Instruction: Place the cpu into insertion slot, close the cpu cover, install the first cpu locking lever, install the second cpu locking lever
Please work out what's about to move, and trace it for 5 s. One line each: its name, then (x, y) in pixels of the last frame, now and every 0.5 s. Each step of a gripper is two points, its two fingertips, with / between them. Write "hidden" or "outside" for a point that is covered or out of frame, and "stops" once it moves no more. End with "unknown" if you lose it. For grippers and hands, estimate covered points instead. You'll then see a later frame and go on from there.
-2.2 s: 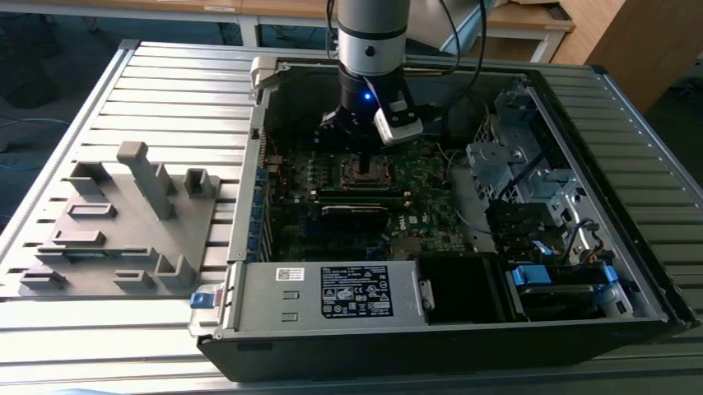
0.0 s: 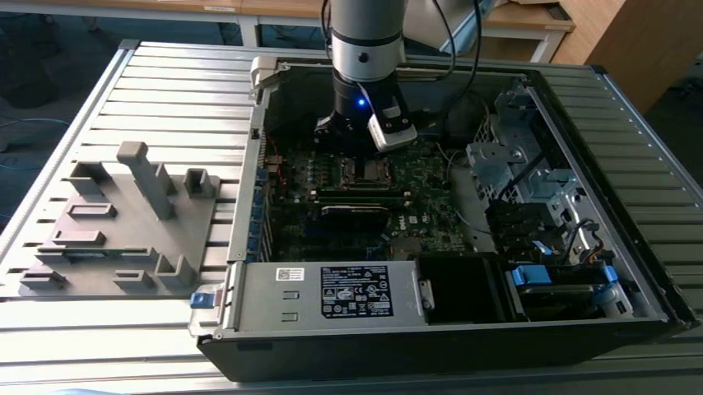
metal cpu locking lever: (343, 155) (343, 157) (342, 159) (342, 161) (342, 163) stops
gripper: (364, 175)/(363, 175) (363, 177)/(362, 177) (361, 179)/(361, 179) (360, 180)/(359, 180) (359, 182)/(358, 182) (357, 184)/(357, 184) (356, 186)/(356, 186) stops

